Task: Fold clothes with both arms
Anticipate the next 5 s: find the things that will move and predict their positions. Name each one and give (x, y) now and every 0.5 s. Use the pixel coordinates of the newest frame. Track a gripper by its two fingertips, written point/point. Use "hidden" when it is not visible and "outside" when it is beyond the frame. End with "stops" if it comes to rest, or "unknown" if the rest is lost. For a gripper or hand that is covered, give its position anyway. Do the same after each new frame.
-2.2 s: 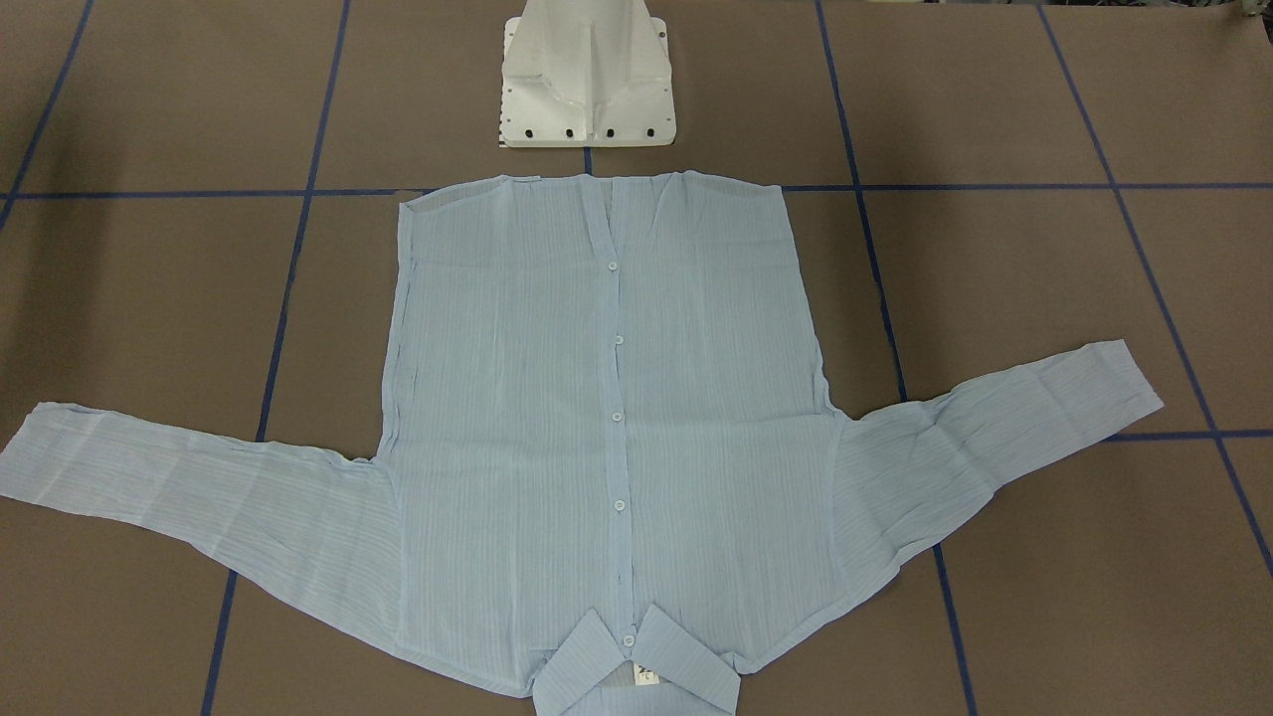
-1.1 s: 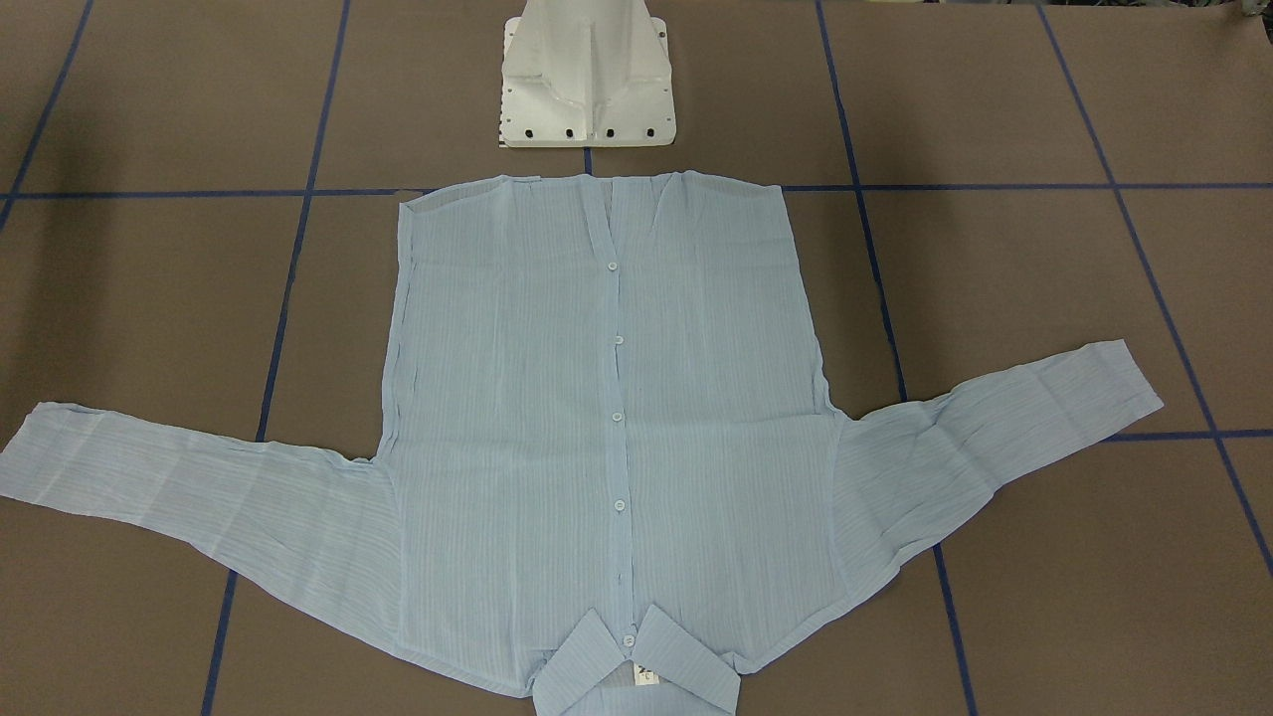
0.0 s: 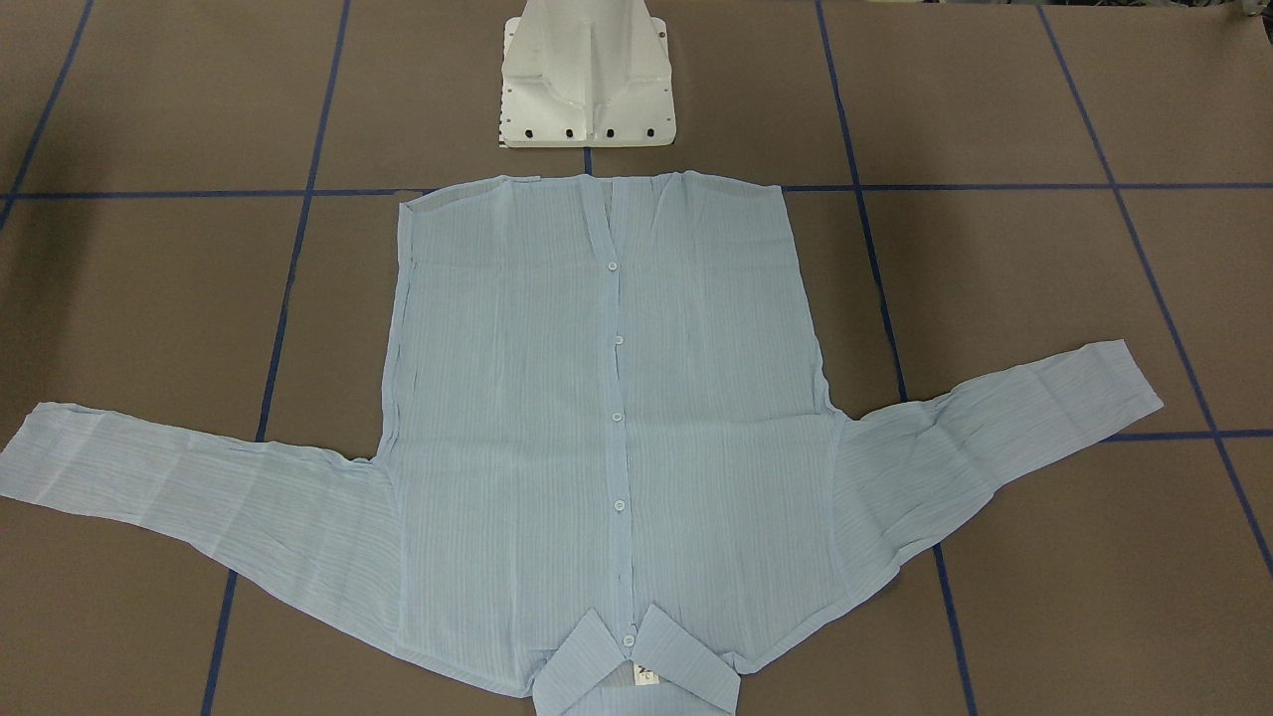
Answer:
light blue button-up shirt: (597, 442) (597, 442) (597, 442) (597, 442) (597, 442) (597, 442) (599, 442) (602, 442) (615, 441) (633, 440) (640, 440)
robot's right gripper: outside outside (11, 458)/outside (9, 468)/outside (3, 468)/outside (3, 470)/outside outside (10, 480)/(10, 480) (78, 468)/(78, 468) (321, 457)/(321, 457) (527, 474)/(527, 474)

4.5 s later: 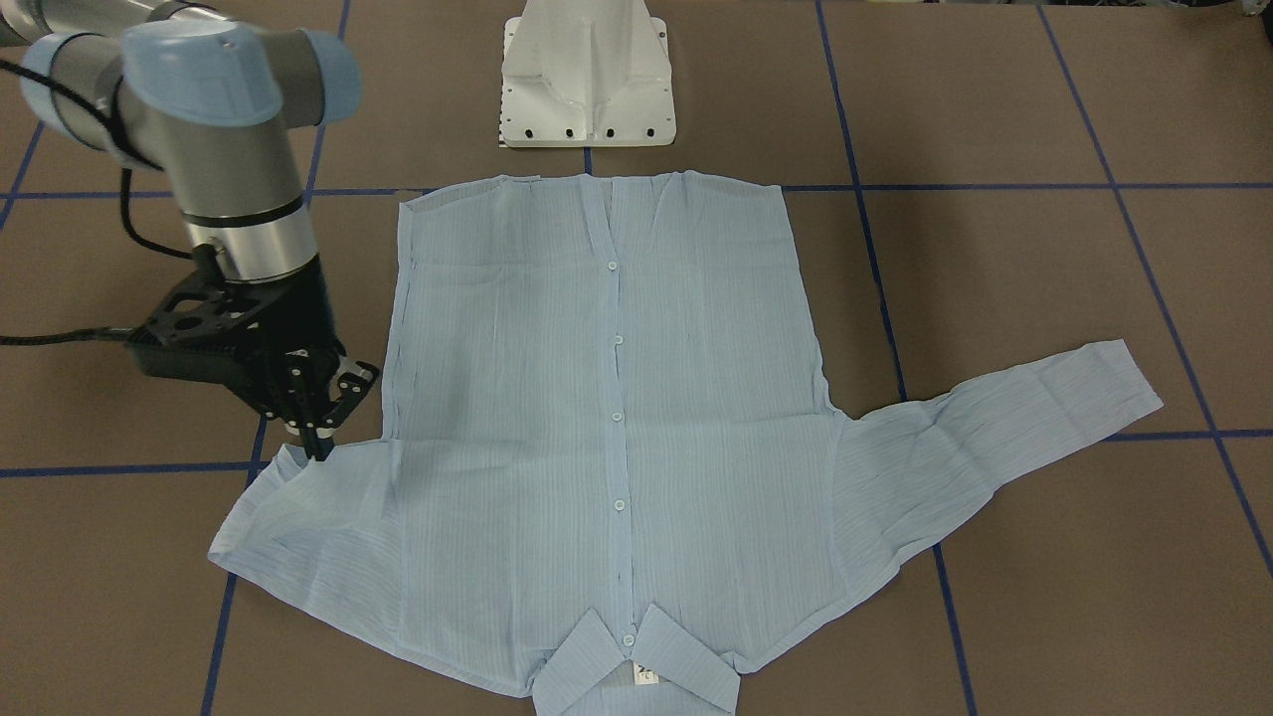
robot's left gripper: outside outside outside outside outside outside outside outside/(1265, 334) (1266, 370)/(1194, 348) (1210, 372)/(1146, 355) (1156, 367)/(1112, 355)
robot's right gripper: (316, 458)/(316, 458) (522, 473)/(522, 473) (640, 487)/(640, 487) (702, 445)/(702, 445) (728, 421)/(728, 421) (791, 421)/(737, 418) (774, 459)/(678, 449) (601, 478)/(495, 474) (295, 465)/(175, 484) (133, 415)/(11, 444) (122, 403)/(1, 432)

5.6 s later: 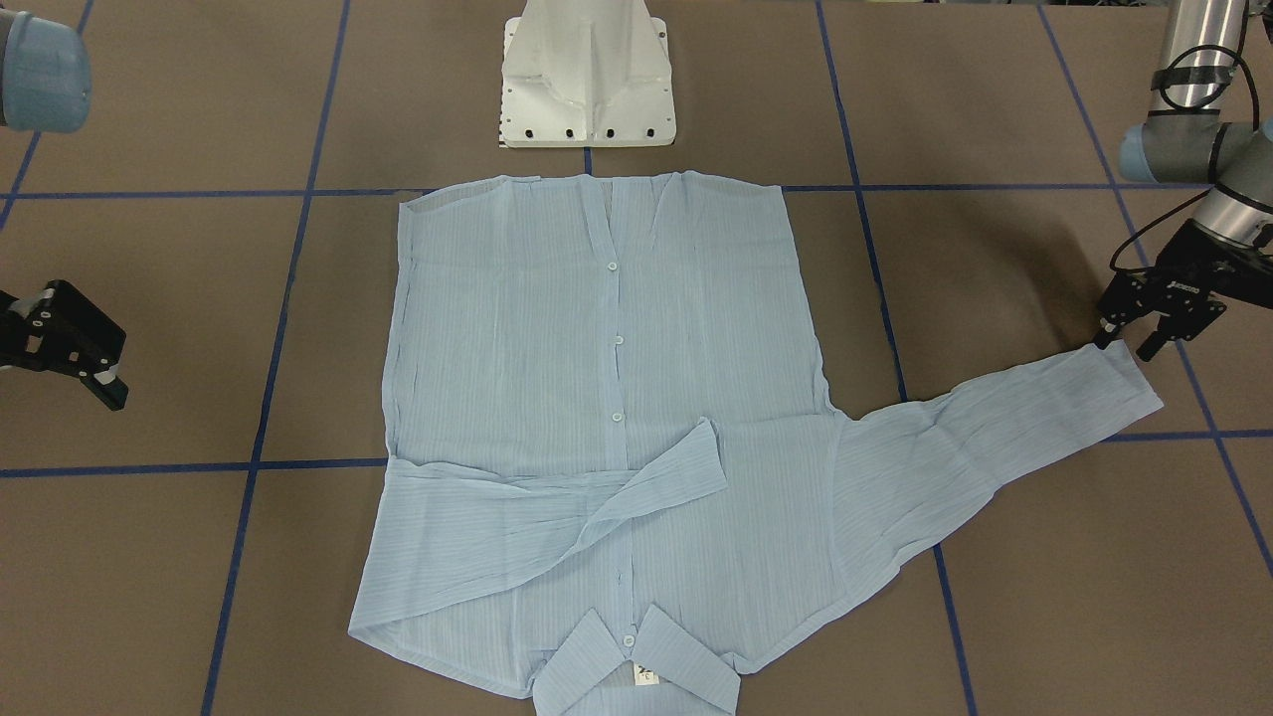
light blue button-up shirt: (648, 438) (648, 438) (648, 438) (648, 438) (642, 438) (636, 439) (628, 440) (623, 439) (617, 437) stops
robot's left gripper: (1137, 356)/(1096, 345) (1129, 351)/(1090, 340) (1117, 350)/(1096, 344) (1104, 342)/(1103, 342) (1073, 356)/(1072, 356) (1004, 429)/(1004, 429) (878, 468)/(878, 468) (682, 424)/(682, 424) (578, 420)/(578, 420) (543, 411)/(543, 411) (524, 423)/(497, 407)

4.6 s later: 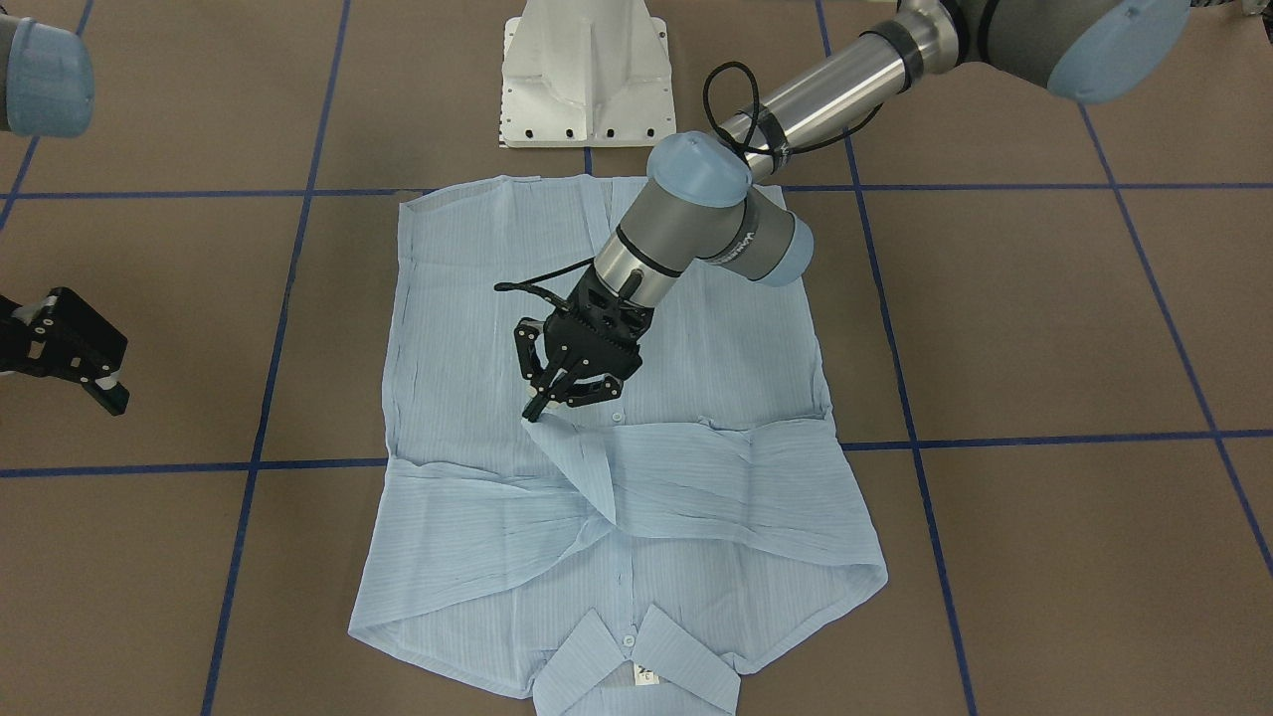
robot's left gripper: (533, 415)/(532, 415) (526, 420)/(482, 395) (555, 427)/(486, 391) (699, 465)/(631, 421) (875, 485)/(806, 431) (913, 481)/(844, 425) (914, 480)/(844, 425) (911, 478)/(841, 424) (904, 472)/(833, 418) (907, 418)/(835, 371) (873, 300)/(810, 267)
robot's right gripper: (121, 407)/(1, 434) (122, 408)/(2, 434) (188, 407)/(77, 430) (374, 444)/(274, 455) (549, 498)/(459, 502) (605, 490)/(526, 493) (579, 490)/(506, 496) (535, 502)/(464, 512) (440, 555)/(353, 576) (382, 453)/(287, 474) (333, 320)/(249, 328)

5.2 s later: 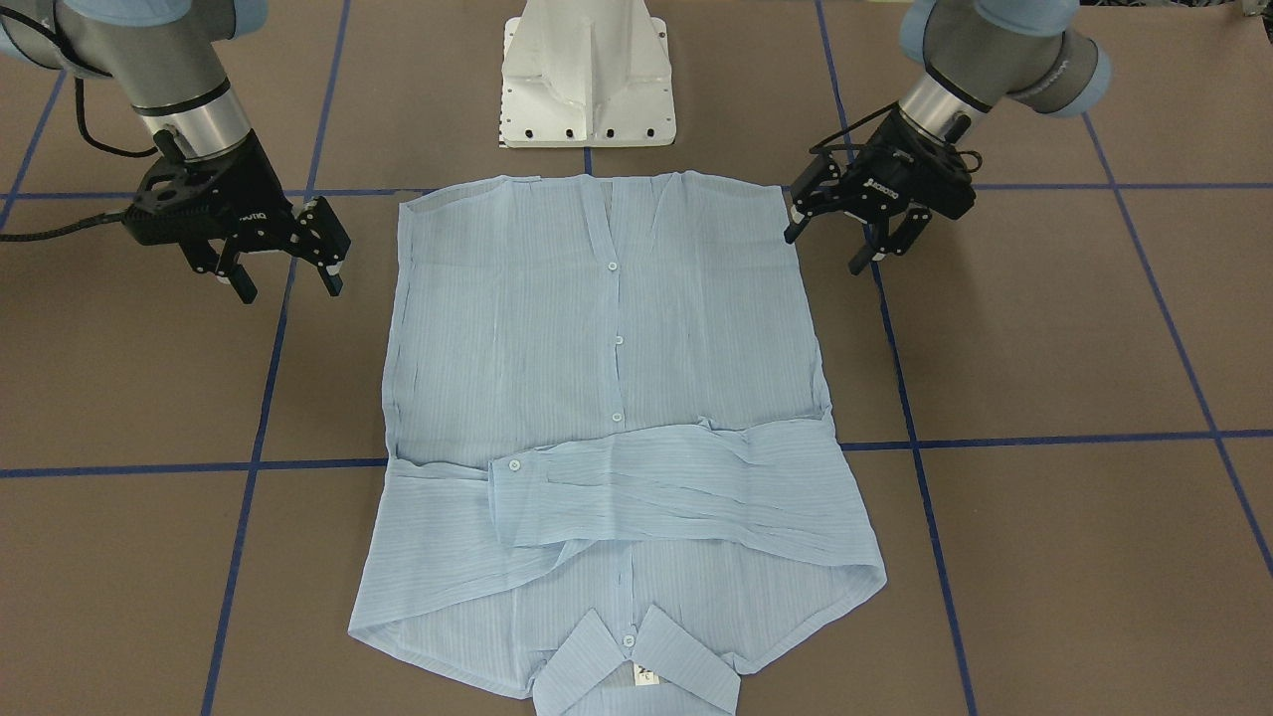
robot's left gripper: (850, 274)/(790, 244) (825, 217)/(767, 204) (809, 201)/(756, 196) (789, 199)/(757, 196) (786, 196)/(759, 194) (781, 191)/(757, 189) (774, 191)/(762, 190) (775, 192)/(765, 191) (771, 193)/(771, 193) (762, 193)/(762, 193) (761, 194)/(760, 194)
robot's right gripper: (336, 293)/(258, 300) (352, 265)/(281, 271) (357, 262)/(288, 268) (356, 263)/(287, 269) (357, 263)/(288, 269) (359, 263)/(289, 269) (360, 263)/(291, 269) (361, 263)/(291, 269) (361, 262)/(292, 268) (374, 251)/(308, 255) (396, 227)/(335, 229)

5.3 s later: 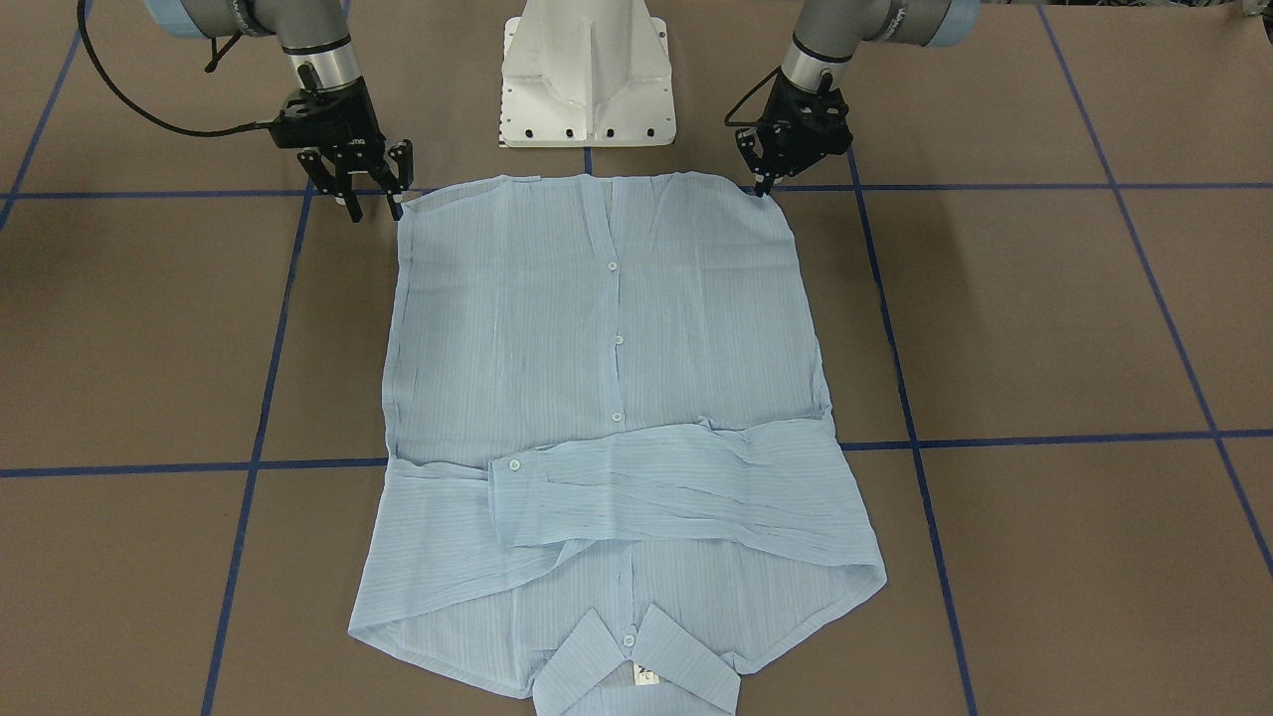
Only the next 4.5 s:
light blue button-up shirt: (611, 436) (611, 436) (611, 436) (611, 435) (608, 427) (602, 399) (590, 335) (589, 344) (591, 380) (594, 415)
robot's left gripper: (760, 196)/(760, 196) (751, 194)/(750, 194) (750, 194)/(749, 194) (750, 194)/(749, 194) (744, 172)/(744, 172) (757, 47)/(756, 47) (763, 36)/(762, 36) (801, 166)/(800, 166) (836, 257)/(835, 257) (835, 378)/(834, 378)
robot's right gripper: (400, 220)/(359, 221) (408, 213)/(380, 213) (418, 212)/(399, 213) (410, 215)/(410, 215) (401, 178)/(400, 178) (358, 52)/(357, 52) (351, 70)/(350, 70) (359, 169)/(358, 169) (342, 282)/(341, 282) (332, 402)/(331, 402)

